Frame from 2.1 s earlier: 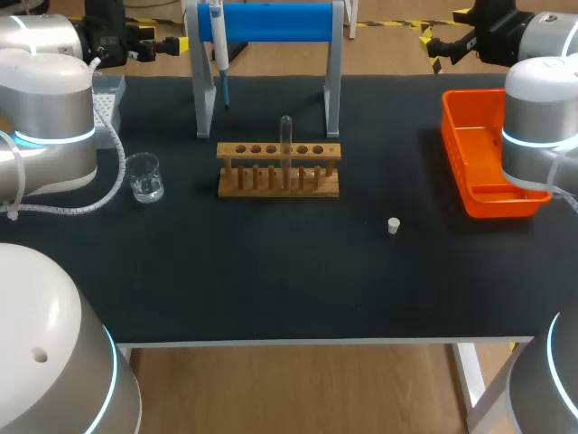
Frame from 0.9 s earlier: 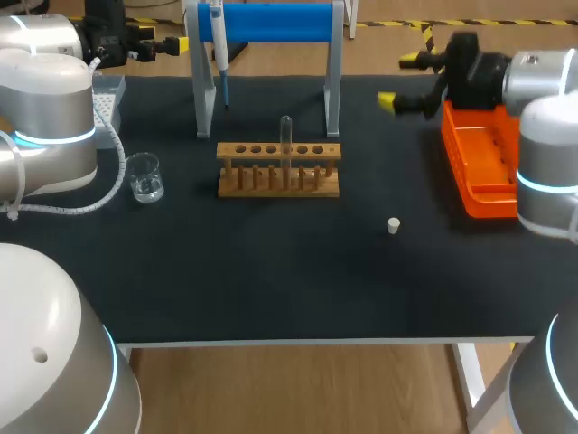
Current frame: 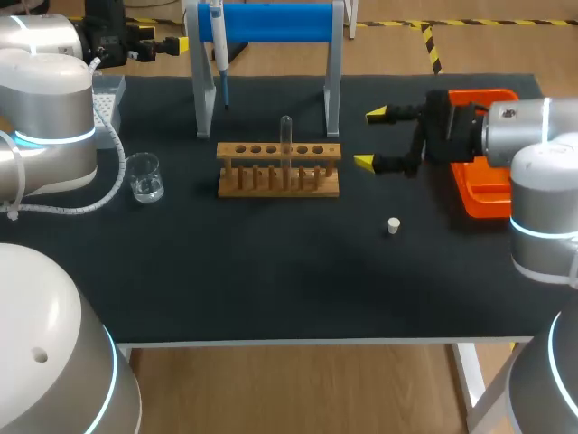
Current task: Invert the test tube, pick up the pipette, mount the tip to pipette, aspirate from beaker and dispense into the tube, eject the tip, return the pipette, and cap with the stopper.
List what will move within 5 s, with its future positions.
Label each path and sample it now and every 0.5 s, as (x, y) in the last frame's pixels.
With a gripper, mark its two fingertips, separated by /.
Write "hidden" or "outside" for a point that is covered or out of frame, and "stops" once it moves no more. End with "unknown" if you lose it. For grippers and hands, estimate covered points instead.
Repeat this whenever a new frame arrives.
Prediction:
robot's left gripper: (156, 31)/(185, 40) (164, 39)/(194, 55) (184, 113)/(213, 138) (196, 131)/(223, 160) stops
robot's right gripper: (352, 158)/(363, 121) (353, 158)/(363, 121) (353, 158)/(363, 121) (353, 158)/(363, 121) (353, 158)/(363, 121) (342, 156)/(348, 117) (324, 150)/(323, 114) (296, 150)/(291, 118) (282, 148)/(276, 117) (278, 146)/(273, 122) (277, 139)/(275, 129)

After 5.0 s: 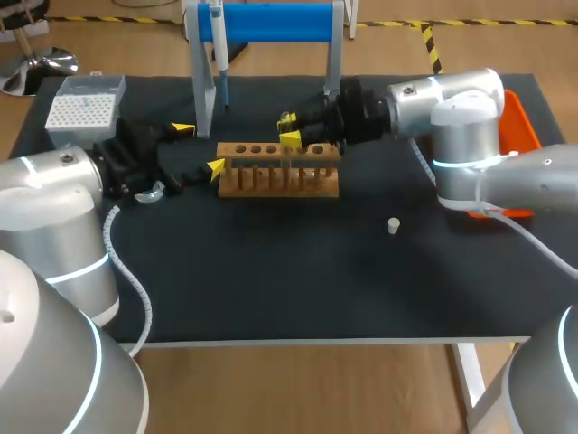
clear glass test tube: (285, 150) (287, 149) (289, 148) (290, 144) (290, 140) (289, 135) (289, 130) (290, 123) (291, 115) (303, 107) (308, 108)
robot's right gripper: (277, 139)/(275, 129) (278, 136)/(277, 129) (282, 135)/(280, 128) (281, 130)/(280, 123) (283, 125)/(282, 118) (280, 121)/(279, 114) (280, 115)/(278, 108) (278, 109)/(277, 102) (280, 98)/(280, 91) (296, 87)/(295, 79) (296, 87)/(295, 80)

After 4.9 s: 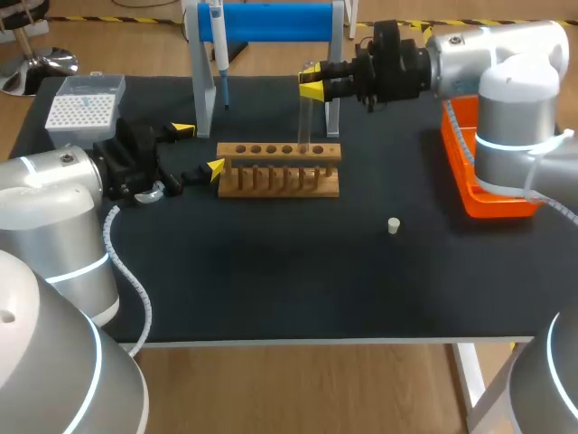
clear glass test tube: (306, 108) (315, 108) (316, 116) (316, 124) (318, 124) (323, 123) stops
robot's left gripper: (195, 131)/(222, 160) (195, 131)/(222, 160) (195, 131)/(222, 160) (195, 131)/(222, 160) (195, 131)/(222, 160) (195, 131)/(222, 160) (195, 131)/(222, 160) (195, 131)/(222, 160) (195, 131)/(222, 160) (206, 118)/(230, 151) (218, 112)/(235, 158)
robot's right gripper: (296, 88)/(295, 80) (308, 76)/(307, 73) (304, 83)/(303, 85) (303, 83)/(302, 87) (302, 88)/(301, 96) (308, 83)/(307, 92) (309, 88)/(308, 96) stops

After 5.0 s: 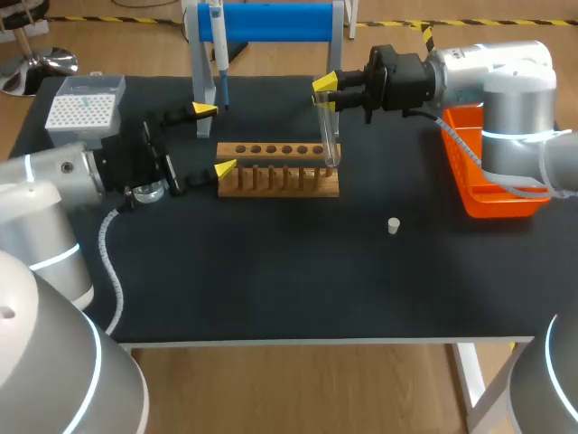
robot's left gripper: (218, 112)/(235, 158) (226, 98)/(243, 150) (224, 103)/(241, 153) (250, 114)/(256, 158) (297, 125)/(296, 166) (335, 131)/(331, 171) (344, 130)/(338, 170) (351, 122)/(344, 162) (346, 127)/(342, 156) (345, 132)/(341, 158) (347, 136)/(344, 153)

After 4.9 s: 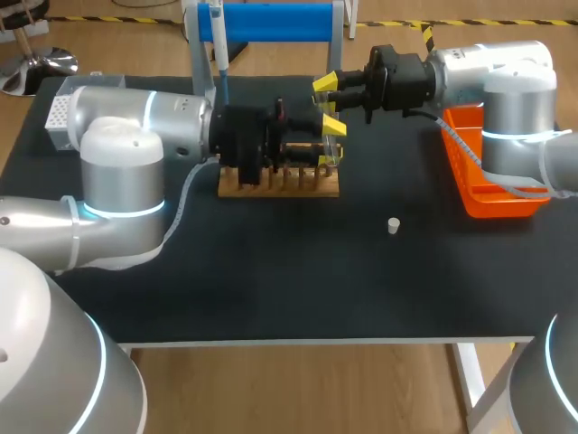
robot's right gripper: (310, 89)/(310, 98) (310, 88)/(310, 98) (310, 84)/(309, 102) (326, 68)/(326, 104) (368, 88)/(369, 107) (375, 118)/(382, 123) (375, 119)/(382, 124) (356, 147)/(370, 137) (341, 167)/(357, 148) (333, 176)/(351, 155) (326, 185)/(347, 163)

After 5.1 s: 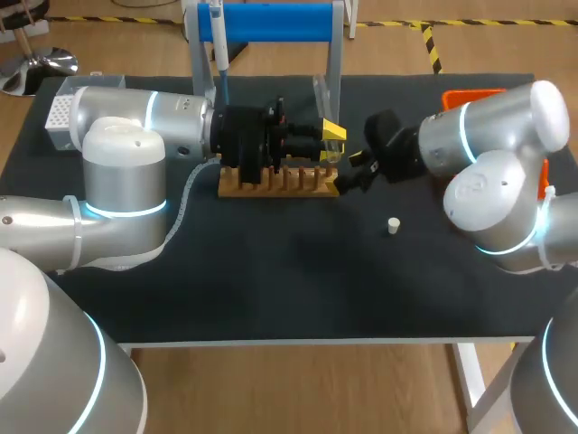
clear glass test tube: (326, 119) (326, 119) (326, 119) (326, 119) (326, 119) (323, 116) (315, 110) (315, 110) (308, 99) stops
robot's left gripper: (346, 140)/(345, 149) (346, 140)/(345, 149) (346, 140)/(345, 149) (346, 140)/(345, 149) (346, 140)/(345, 149) (342, 130)/(340, 141) (336, 111)/(334, 123) (340, 108)/(337, 120) (334, 83)/(331, 94) (336, 77)/(334, 87) (336, 77)/(334, 88)

